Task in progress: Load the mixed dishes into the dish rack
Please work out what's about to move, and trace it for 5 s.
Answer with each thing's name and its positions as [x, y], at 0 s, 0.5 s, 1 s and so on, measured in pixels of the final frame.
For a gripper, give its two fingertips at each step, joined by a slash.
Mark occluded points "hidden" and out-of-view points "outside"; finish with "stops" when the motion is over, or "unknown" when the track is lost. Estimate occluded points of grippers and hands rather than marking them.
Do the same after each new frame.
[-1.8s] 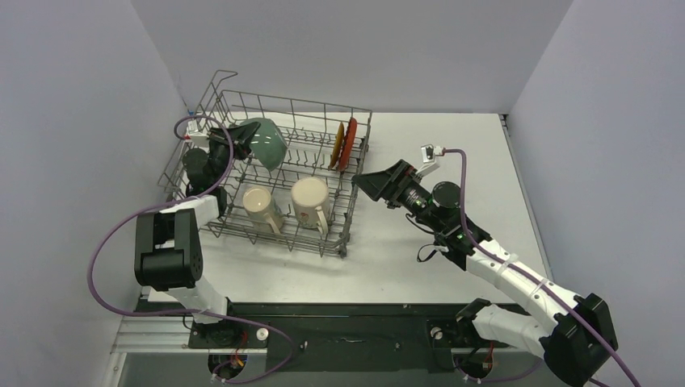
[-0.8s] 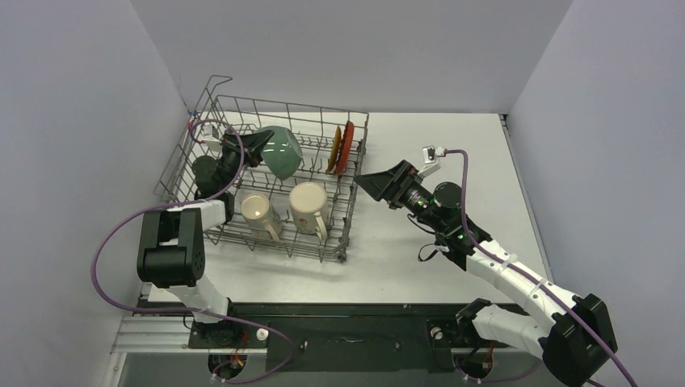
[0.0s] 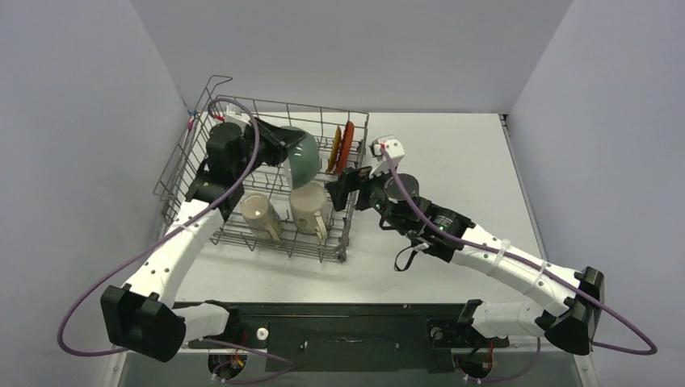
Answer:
green bowl with white inside: [300, 156] [325, 180] [332, 176] [337, 171] [331, 166] [325, 167] [321, 172] [314, 174] [324, 167] [311, 171] [316, 169]
robot's left gripper: [302, 135]/[303, 133] [319, 156]/[320, 152] [334, 150]/[334, 147] [324, 144]/[324, 141] [323, 144]/[322, 140] [317, 145]/[316, 142] [318, 151]/[314, 129] [293, 152]/[293, 121] [244, 147]/[248, 118] [235, 154]/[258, 136] [288, 164]/[311, 160]
robot's right gripper: [327, 185]/[360, 175] [320, 203]/[356, 187] [333, 195]/[368, 188] [327, 182]/[352, 182] [331, 180]/[351, 180] [344, 175]/[349, 175] [341, 168]/[345, 167] [327, 163]/[331, 162] [342, 160]/[346, 159] [343, 158]/[348, 157] [351, 150]/[355, 150]

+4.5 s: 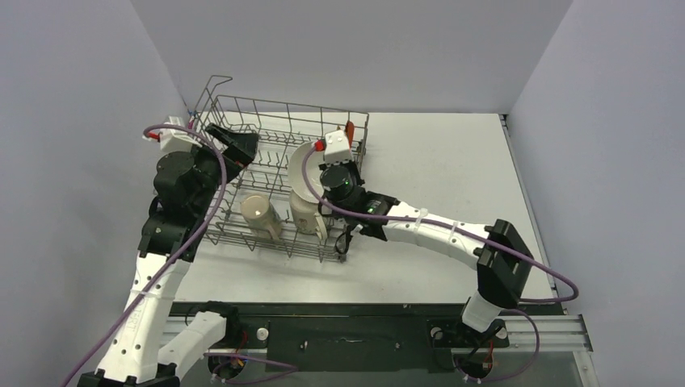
green bowl with white inside: [311, 171] [316, 169] [321, 167] [317, 166] [312, 166] [288, 161] [237, 148] [215, 148] [207, 152] [208, 151] [208, 160]
robot's left gripper: [234, 154]/[257, 135] [287, 164]/[310, 159] [272, 163]/[299, 160] [282, 159]/[296, 159] [287, 162]/[290, 163] [258, 152]/[261, 153] [202, 136]/[204, 136] [208, 132]/[209, 133] [194, 145]/[195, 146] [201, 137]/[202, 139] [202, 151]/[204, 154]
robot's right gripper: [343, 159]/[347, 158] [351, 150]/[355, 150] [346, 157]/[351, 157] [342, 158]/[347, 157] [339, 158]/[343, 157] [321, 142]/[344, 139] [376, 138]/[398, 139] [385, 173]/[403, 173] [384, 178]/[402, 178] stops

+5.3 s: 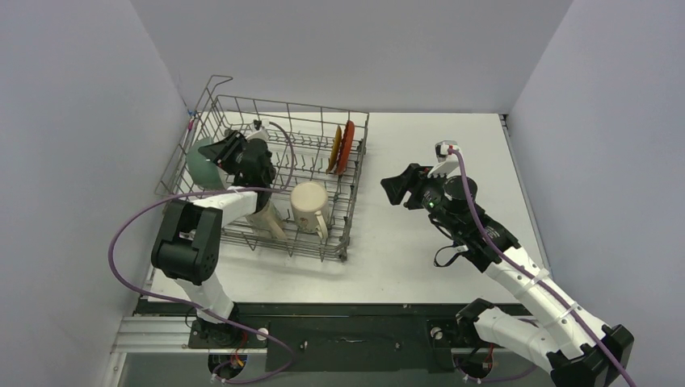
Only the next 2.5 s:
green bowl with white inside: [209, 163] [210, 164] [218, 168] [218, 170] stops
robot's left gripper: [202, 150]/[207, 154] [202, 149]/[203, 150] [229, 157]/[236, 164] [218, 159]/[244, 176] [219, 135]/[255, 143] [210, 125]/[252, 128]
robot's right gripper: [383, 181]/[402, 180] [384, 180]/[402, 180] [383, 181]/[401, 180] [382, 181]/[401, 180] [394, 177]/[415, 178] [449, 170]/[481, 175]

